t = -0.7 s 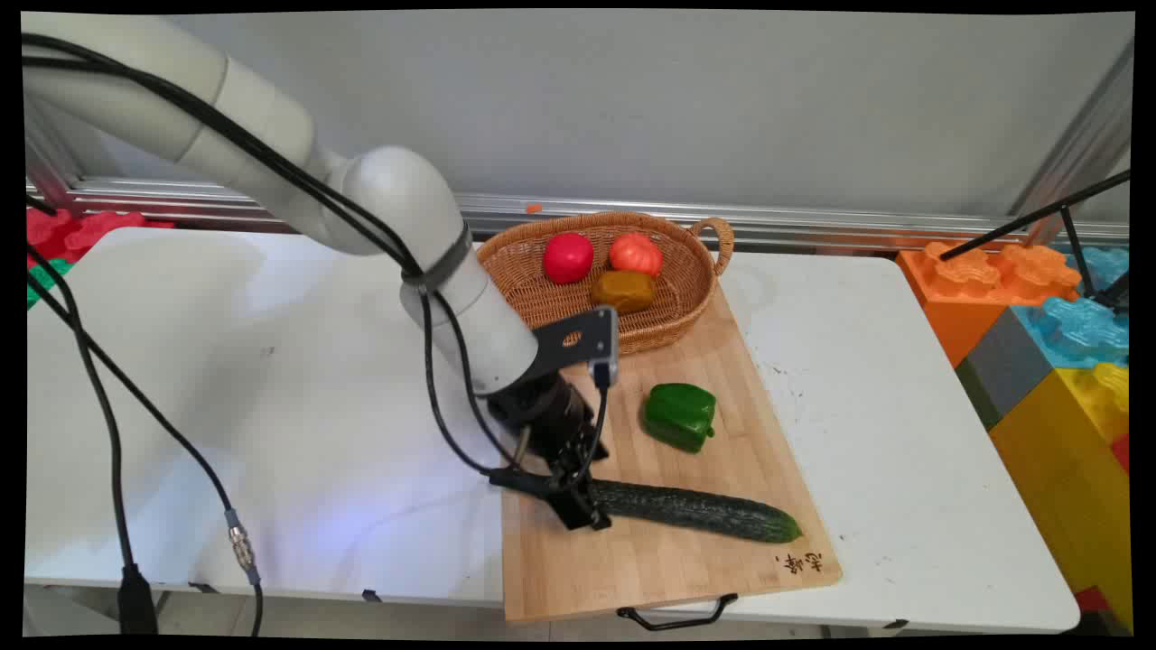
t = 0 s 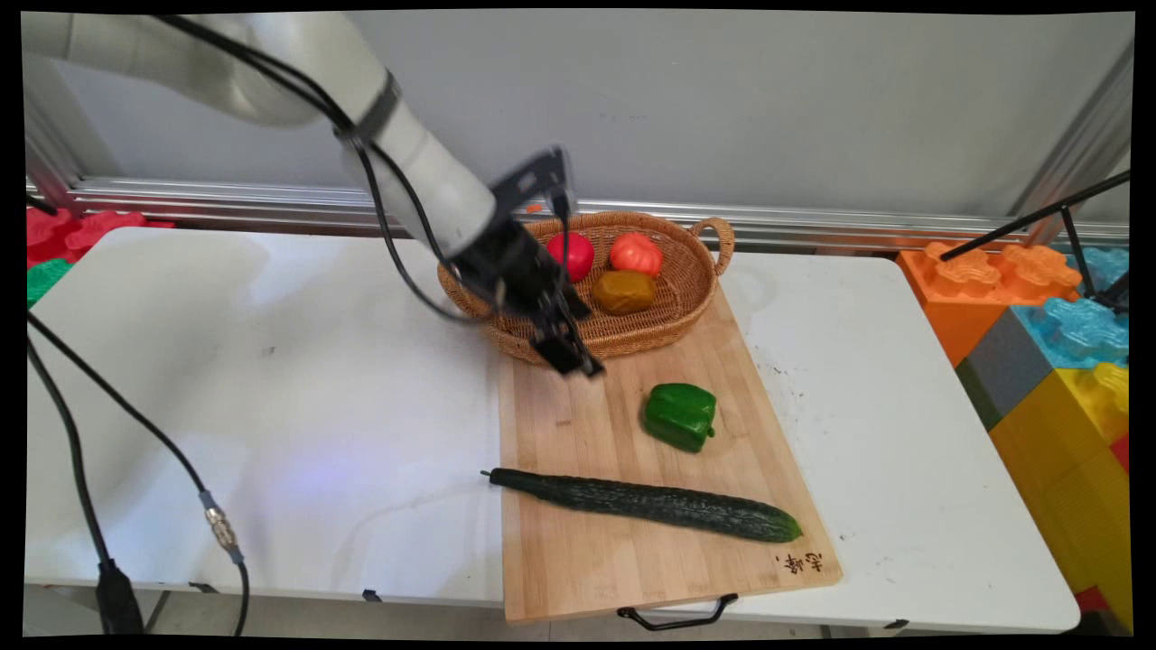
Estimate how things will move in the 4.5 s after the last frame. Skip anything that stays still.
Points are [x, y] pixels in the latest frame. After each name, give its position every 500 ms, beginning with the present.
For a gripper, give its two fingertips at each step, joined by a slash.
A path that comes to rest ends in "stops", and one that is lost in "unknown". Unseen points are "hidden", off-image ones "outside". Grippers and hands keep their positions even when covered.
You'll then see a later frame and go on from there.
yellow-brown potato: [623, 291] [623, 291] [623, 291] [624, 290] [625, 287] [627, 284] [611, 309] [594, 336] [578, 365] [567, 408]
black gripper: [596, 374]/[585, 314] [606, 347]/[594, 296] [616, 320]/[603, 278] [624, 301]/[610, 265] [628, 301]/[613, 264] [632, 300]/[616, 264] [614, 326]/[602, 287] [595, 353]/[587, 311] [576, 384]/[573, 339] [565, 428]/[565, 385]

